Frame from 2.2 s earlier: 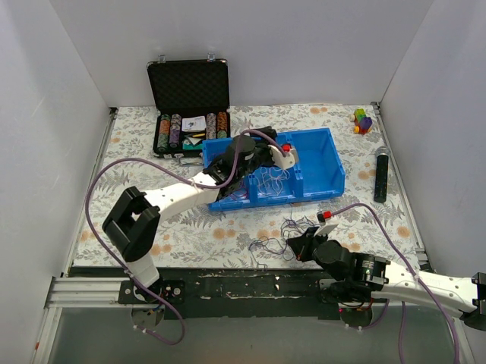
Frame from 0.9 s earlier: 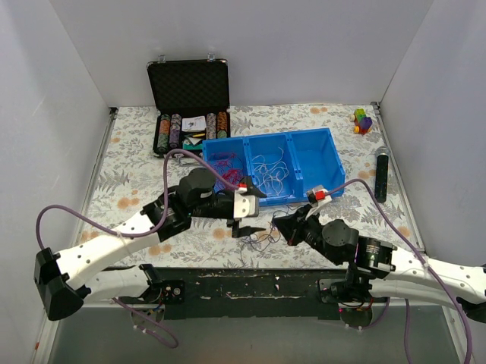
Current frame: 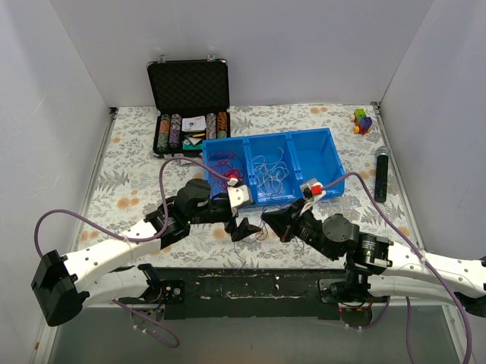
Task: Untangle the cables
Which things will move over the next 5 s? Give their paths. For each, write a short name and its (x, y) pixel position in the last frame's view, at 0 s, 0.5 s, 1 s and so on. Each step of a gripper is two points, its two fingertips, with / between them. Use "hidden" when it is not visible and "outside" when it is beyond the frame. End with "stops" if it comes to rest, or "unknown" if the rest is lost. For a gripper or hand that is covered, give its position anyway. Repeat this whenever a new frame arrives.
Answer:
short thin black cable: (270, 218) (270, 218) (267, 217) (265, 217) (262, 216) (255, 211) (279, 196) (306, 177) (310, 159) (306, 150) (304, 148)
thin black cable: (264, 230) (269, 228) (269, 232) (269, 236) stops
thin black cable: (249, 239) (243, 227) (246, 232) (250, 238) (253, 243) stops
robot's left gripper: (255, 204)/(261, 229) (257, 216)/(257, 218) (251, 195)/(251, 197) (253, 158)/(253, 160) (254, 169)/(254, 171) (255, 169)/(256, 171) (248, 143)/(257, 182) (240, 134)/(251, 174) (235, 135)/(247, 175) stops
robot's right gripper: (262, 214)/(262, 214) (268, 212)/(268, 212) (275, 213)/(278, 211) (271, 216)/(284, 205) (262, 207)/(275, 189) (241, 202)/(247, 192) (282, 180)/(282, 180) (318, 155)/(318, 155) (306, 150)/(306, 150) (313, 140)/(313, 140) (310, 142)/(310, 142)

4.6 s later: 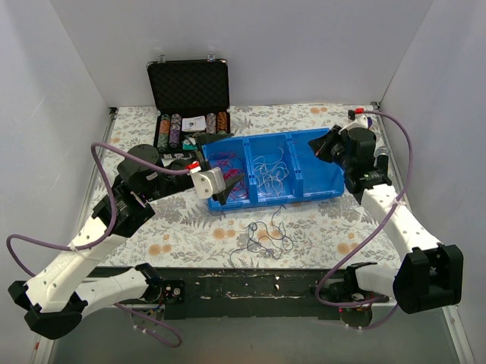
short thin black cable: (305, 149) (304, 147) (307, 159) (310, 173) (310, 172) (311, 171) (311, 171) hidden hidden hidden hidden
thin black cable: (271, 237) (271, 237) (271, 237) (271, 237) (271, 237) (271, 237) (272, 237) (261, 209) (268, 205) (263, 208) (266, 215)
thin black cable: (253, 243) (253, 243) (253, 243) (253, 243) (253, 243) (253, 243) (253, 242) (249, 221) (256, 215) (251, 215) (253, 212)
robot's left gripper: (234, 135)/(245, 174) (235, 136)/(246, 174) (237, 138)/(247, 176) (237, 139)/(247, 178) (233, 180)/(237, 214) (229, 170)/(235, 206) (224, 159)/(233, 197) (225, 162)/(233, 199) (230, 167)/(237, 204) (242, 181)/(247, 200) (246, 186)/(246, 188)
robot's right gripper: (311, 141)/(311, 141) (315, 147)/(315, 147) (320, 163)/(320, 163) (307, 149)/(317, 160) (260, 212)/(270, 205) (260, 244)/(271, 234) (266, 237)/(266, 237) (263, 187)/(263, 187) (264, 166)/(264, 166) (264, 172)/(264, 172) (266, 175)/(266, 175)

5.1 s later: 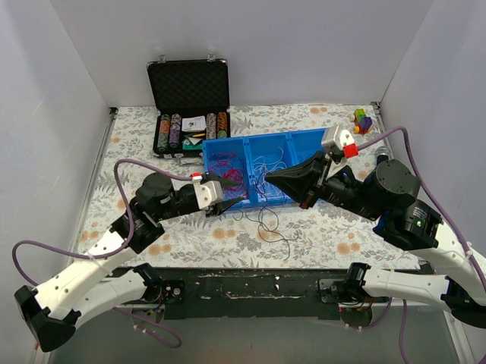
thin black cable: (269, 218) (259, 218) (263, 212) (307, 166) (313, 161) (311, 161) (307, 156) (309, 155) (309, 159) (310, 172) (312, 178)
thin black cable: (254, 212) (243, 214) (226, 212) (214, 233) (242, 231) (230, 226) (234, 225) (228, 223) stops
robot's left gripper: (241, 184)/(245, 197) (245, 187)/(247, 198) (235, 196)/(235, 198) (216, 225)/(216, 227) (215, 216)/(215, 218) (215, 210)/(215, 212) (212, 205)/(213, 207) (212, 205)/(212, 207) (213, 204)/(213, 206) (212, 200)/(212, 202) (211, 199)/(212, 200)
robot's right gripper: (266, 175)/(266, 175) (259, 179)/(259, 179) (266, 167)/(266, 167) (311, 120)/(311, 120) (330, 110)/(330, 110) (322, 106)/(322, 106) (320, 102)/(320, 102) (332, 91)/(332, 91) (336, 91)/(336, 91) (320, 133)/(320, 133) (305, 158)/(307, 157)

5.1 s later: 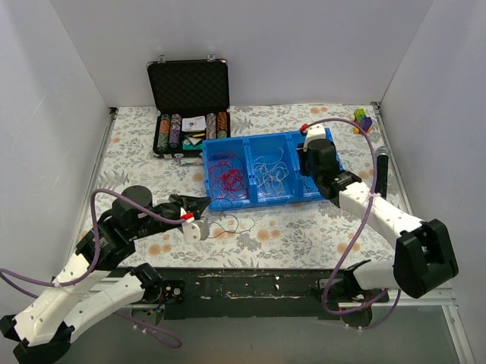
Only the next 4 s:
thin black cable: (230, 221) (230, 220) (236, 219) (240, 212) (251, 195) (283, 165) (310, 144) (311, 169) (314, 177)
robot's left gripper: (211, 198)/(211, 200) (215, 197)/(215, 199) (222, 195)/(222, 197) (224, 194)/(224, 196) (218, 145)/(231, 184) (201, 111)/(229, 149) (198, 115)/(225, 153) (195, 118)/(222, 155) (206, 119)/(234, 145)
robot's right gripper: (303, 159)/(309, 158) (285, 158)/(305, 145) (249, 201)/(254, 178) (231, 194)/(231, 194) (251, 153)/(251, 153) (318, 116)/(318, 116) (322, 123)/(322, 123) (323, 152)/(323, 152) (306, 152)/(321, 149)

